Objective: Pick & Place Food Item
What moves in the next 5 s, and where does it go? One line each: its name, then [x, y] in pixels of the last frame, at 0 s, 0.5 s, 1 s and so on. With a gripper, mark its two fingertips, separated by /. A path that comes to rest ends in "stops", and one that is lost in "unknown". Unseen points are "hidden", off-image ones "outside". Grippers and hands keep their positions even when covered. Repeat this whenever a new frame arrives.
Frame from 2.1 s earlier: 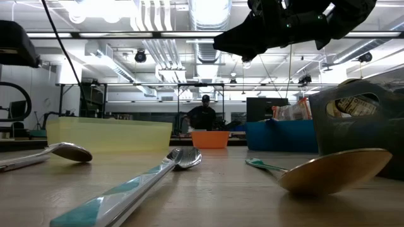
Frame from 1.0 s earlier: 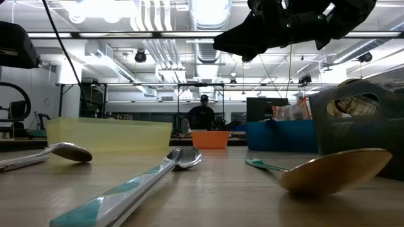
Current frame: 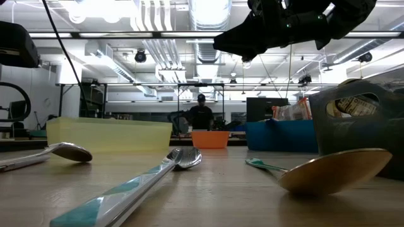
red smoked paprika tin: hidden hidden [1, 105] [65, 88] [129, 88] [174, 111] [185, 124] [186, 129] [189, 132] stops
robot's left gripper: outside outside outside [45, 83]/[77, 70] [122, 96]/[144, 83] [163, 118]/[184, 104] [178, 129]/[200, 120] [176, 129]/[201, 119] [177, 127]/[209, 113] [175, 112]/[206, 97] [158, 96]/[189, 82]

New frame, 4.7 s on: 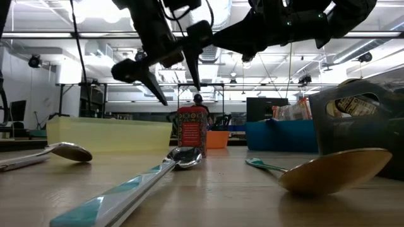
robot's left gripper: [167, 104]/[198, 90] [152, 94]/[182, 81] [137, 79]/[165, 62] [132, 66]/[146, 39] [121, 65]/[127, 43] [121, 61]/[126, 41] [121, 62]/[126, 41] [120, 63]/[125, 43] [117, 71]/[122, 54] [116, 74]/[121, 59] [114, 76]/[119, 62]
robot's right gripper: [213, 39]/[212, 45] [213, 42]/[212, 47] [213, 42]/[212, 47] [214, 44]/[213, 50] [214, 44]/[213, 49] [214, 44]/[213, 49] [214, 44]/[213, 49] [210, 29]/[210, 43] [204, 54]/[213, 68] [178, 68]/[193, 80] [185, 82]/[202, 90]

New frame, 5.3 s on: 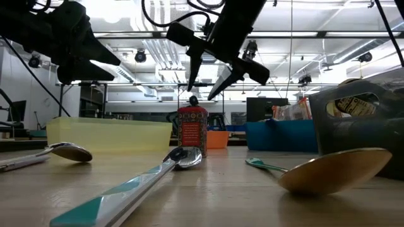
robot's right gripper: [190, 90]/[207, 97] [189, 97]/[207, 104] [189, 97]/[207, 104] [190, 98]/[209, 105] [188, 98]/[210, 106] [175, 93]/[210, 108] [176, 99]/[212, 115] [173, 104]/[209, 122] [171, 98]/[207, 115] [165, 62]/[197, 80] [172, 74]/[208, 83]

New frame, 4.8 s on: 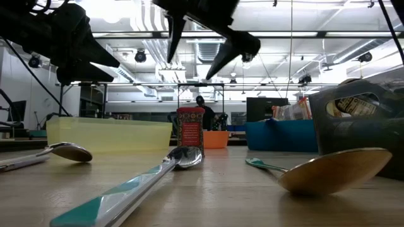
robot's right gripper: [171, 64]/[207, 80] [165, 79]/[201, 84] [173, 97]/[211, 98] [171, 106]/[209, 108] [173, 118]/[211, 120] [174, 121]/[212, 122] [172, 120]/[211, 122] [172, 121]/[210, 123] [179, 122]/[206, 123] stops

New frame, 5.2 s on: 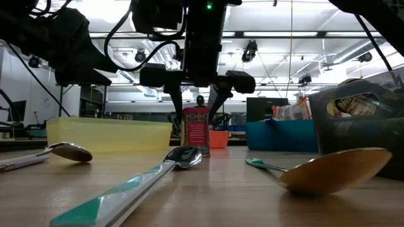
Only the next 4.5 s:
red smoked paprika tin: [195, 132] [195, 132] [196, 132] [203, 114] [216, 68] [257, 23] [343, 15] [366, 32] [370, 54] [371, 71]
robot's right gripper: [183, 123]/[205, 123] [183, 123]/[205, 123] [183, 123]/[205, 124] [187, 113]/[208, 113] [198, 66]/[220, 68] [231, 14]/[251, 22] [335, 1]/[329, 15] [344, 13]/[356, 24] [344, 44]/[367, 51] [338, 57]/[369, 65]

